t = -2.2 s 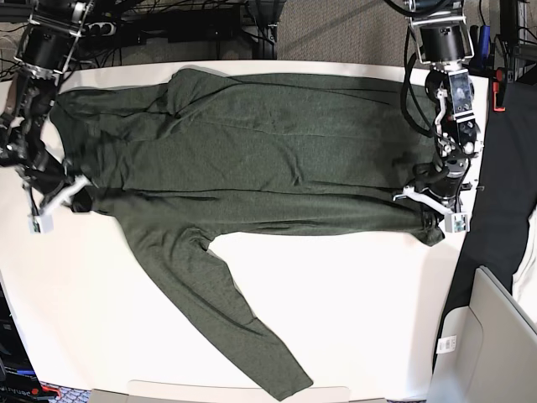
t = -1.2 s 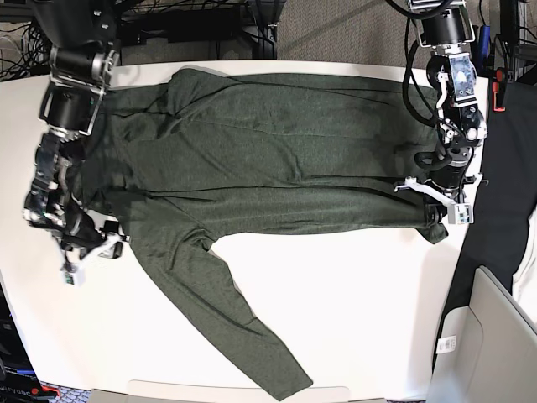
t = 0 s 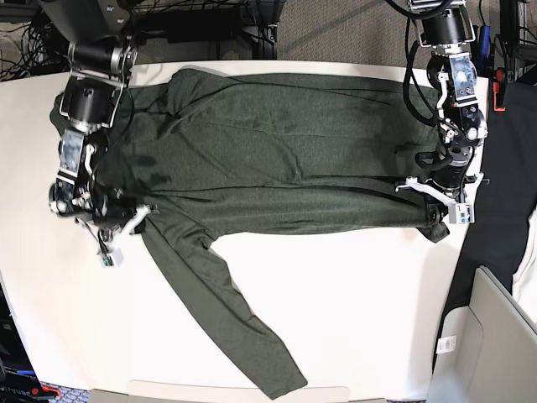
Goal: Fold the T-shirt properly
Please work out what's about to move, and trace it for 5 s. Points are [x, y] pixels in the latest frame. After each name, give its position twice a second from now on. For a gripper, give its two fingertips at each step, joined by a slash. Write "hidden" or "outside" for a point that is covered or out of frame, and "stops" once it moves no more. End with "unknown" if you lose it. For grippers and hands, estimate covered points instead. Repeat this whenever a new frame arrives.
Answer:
dark green long-sleeved shirt: [243, 175] [243, 170] [240, 164] [237, 160] stops
robot's left gripper: [432, 220]/[431, 220] [435, 223]/[433, 224] [452, 206]/[450, 206] [445, 192]/[444, 193] [445, 194]/[444, 194] [445, 194]/[444, 194] [450, 184]/[436, 186] [478, 205]/[461, 209] [445, 217]/[423, 220] [450, 216]/[428, 220] [455, 209]/[433, 213]
robot's right gripper: [143, 222]/[142, 222] [115, 201]/[114, 201] [82, 187]/[82, 187] [103, 175]/[102, 175] [94, 170]/[94, 170] [75, 158]/[74, 158] [72, 152]/[71, 152] [71, 149]/[70, 149] [75, 219]/[65, 218] [134, 263]/[107, 265] [164, 276]/[138, 278]

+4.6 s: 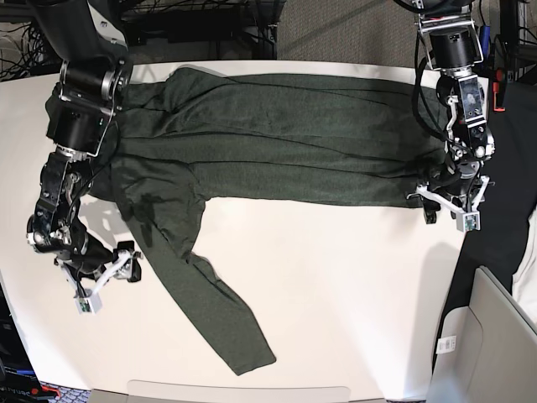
dark green long-sleeved shirt: [237, 160] [237, 160] [237, 160] [237, 160] [237, 160] [237, 160] [238, 160] [240, 156] [242, 150] [243, 144] [241, 142]
robot's left gripper: [450, 215]/[428, 219] [454, 209]/[433, 212] [450, 199]/[429, 203] [434, 203]/[431, 203] [434, 203]/[432, 204] [434, 203]/[432, 203] [434, 203]/[432, 204] [436, 213]/[434, 213] [436, 211]/[434, 211] [454, 196]/[452, 196] [452, 184]/[450, 184]
robot's right gripper: [140, 272]/[113, 274] [168, 277]/[141, 278] [172, 276]/[145, 278] [171, 281]/[144, 282] [179, 253]/[153, 257] [184, 251]/[158, 254] [177, 242]/[174, 242] [157, 215]/[155, 215] [153, 189]/[152, 190] [154, 153]/[152, 155] [137, 144]/[135, 146]

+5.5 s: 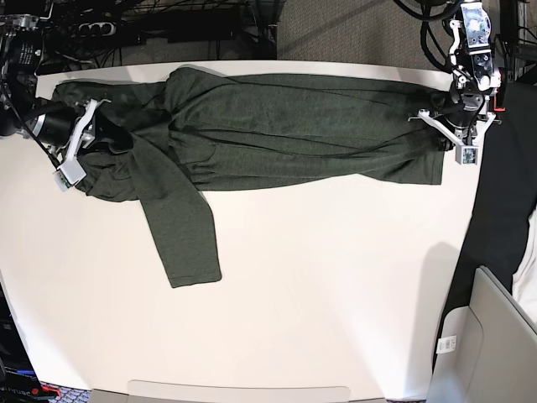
robot's left gripper: [445, 146]/[443, 146] [451, 156]/[449, 156] [450, 157]/[448, 157] [458, 161]/[439, 161] [468, 169]/[436, 170] [478, 179]/[445, 182] [475, 177]/[442, 181] stops
robot's right gripper: [130, 139]/[129, 140] [109, 149]/[107, 151] [75, 151]/[74, 153] [81, 178]/[64, 186] [141, 220]/[123, 226] [148, 252]/[129, 257] [160, 231]/[143, 234] [173, 218]/[172, 219] [220, 195]/[219, 196] [308, 132]/[308, 133] [338, 124]/[336, 128]

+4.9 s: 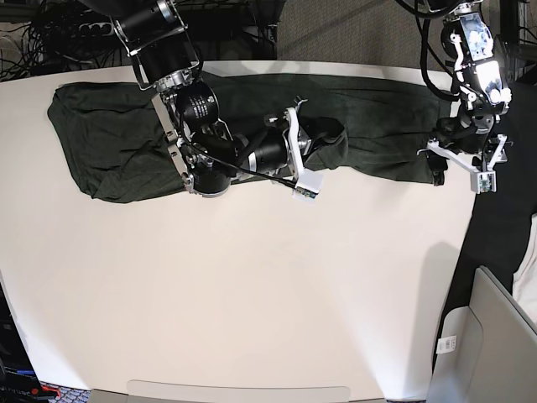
robot's left gripper: [471, 176]/[439, 180] [471, 176]/[439, 180] [482, 154]/[447, 155] [482, 147]/[447, 142] [466, 140]/[431, 132] [455, 139]/[422, 133] [466, 145]/[433, 143] [458, 135]/[429, 135] [437, 134]/[414, 130] [429, 134]/[418, 131] [430, 170]/[425, 168]
robot's right gripper: [335, 123]/[334, 124] [350, 131]/[344, 148] [228, 154]/[218, 169] [193, 129]/[182, 143] [193, 126]/[182, 140] [193, 127]/[182, 141] [193, 127]/[182, 141] [193, 126]/[182, 140] [193, 126]/[182, 140] [193, 126]/[182, 140] [171, 138]/[159, 150]

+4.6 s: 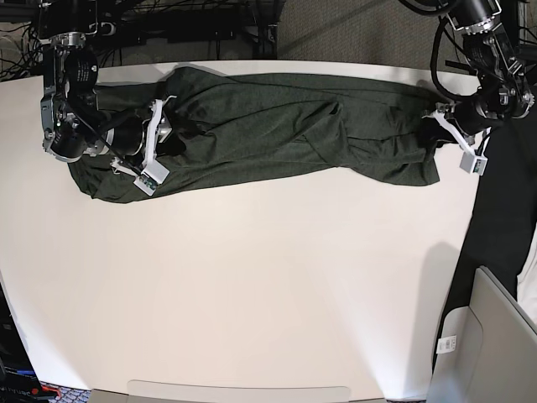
dark green long-sleeved shirt: [242, 131] [238, 134] [214, 132] [199, 132] [193, 131] [193, 131] [193, 131] [193, 131] [184, 131] [212, 136] [218, 137]
robot's left gripper: [427, 140]/[421, 139] [418, 166]/[413, 164] [353, 170]/[349, 168] [266, 165]/[262, 161] [249, 148]/[240, 141] [316, 165]/[302, 157] [339, 145]/[323, 141] [330, 138]/[316, 136] [293, 134]/[287, 133] [338, 156]/[335, 155] [341, 156]/[338, 156]
robot's right gripper: [193, 126]/[182, 140] [167, 139]/[155, 151] [159, 143]/[146, 155] [151, 155]/[138, 167] [148, 157]/[135, 169] [148, 157]/[135, 169] [148, 157]/[135, 169] [107, 160]/[93, 170] [77, 156]/[63, 165] [69, 144]/[54, 152] [108, 129]/[84, 138]

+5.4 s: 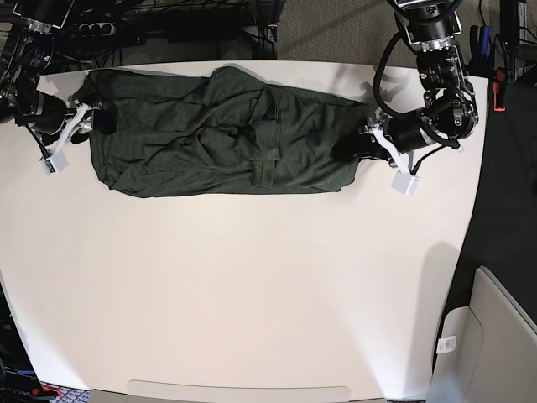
robot's left gripper: [341, 156]/[338, 156] [340, 156]/[337, 156] [339, 156]/[336, 156] [337, 155]/[334, 154] [328, 154]/[325, 153] stops
robot's right gripper: [116, 121]/[92, 128] [159, 123]/[137, 130] [172, 121]/[167, 122] [118, 137]/[115, 138] [120, 135]/[106, 138] [148, 131]/[119, 138] [167, 137]/[141, 142] [142, 129]/[131, 132] [165, 130]/[150, 133] [158, 132]/[154, 133] [127, 140]/[122, 141]

